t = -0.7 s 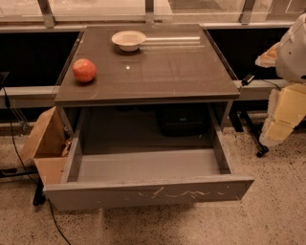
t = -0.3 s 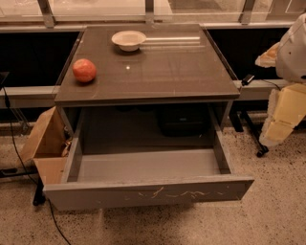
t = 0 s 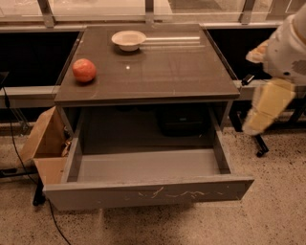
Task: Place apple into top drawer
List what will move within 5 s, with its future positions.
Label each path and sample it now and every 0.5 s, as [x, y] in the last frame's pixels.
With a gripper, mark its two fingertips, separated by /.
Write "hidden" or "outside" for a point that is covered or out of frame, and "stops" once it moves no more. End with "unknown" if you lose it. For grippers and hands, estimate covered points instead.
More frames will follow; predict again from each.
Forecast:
robot gripper with yellow fingers: [248, 130]/[248, 57] [226, 117]/[235, 52] [215, 110]/[227, 48] [198, 100]/[210, 41] [160, 82]/[177, 30] [134, 72]/[156, 25] [121, 74]/[145, 31] [105, 77]/[128, 39] [93, 77]/[118, 41] [85, 76]/[110, 42] [83, 76]/[101, 50]

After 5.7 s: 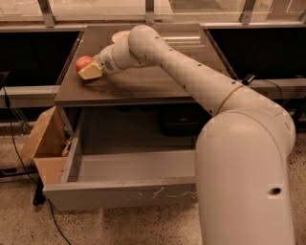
red apple: [87, 67] [94, 70] [101, 73] [103, 79] [100, 100] [101, 121] [104, 134] [108, 141] [113, 144] [118, 146] [121, 146]
robot gripper with yellow fingers: [81, 75]/[89, 59] [88, 78]/[96, 62] [94, 82]/[103, 65] [97, 89]/[106, 72] [94, 111]/[103, 91] [95, 133]/[103, 112] [97, 145]/[107, 125] [101, 151]/[110, 132] [107, 153]/[116, 136] [113, 154]/[121, 138] [116, 154]/[124, 138]

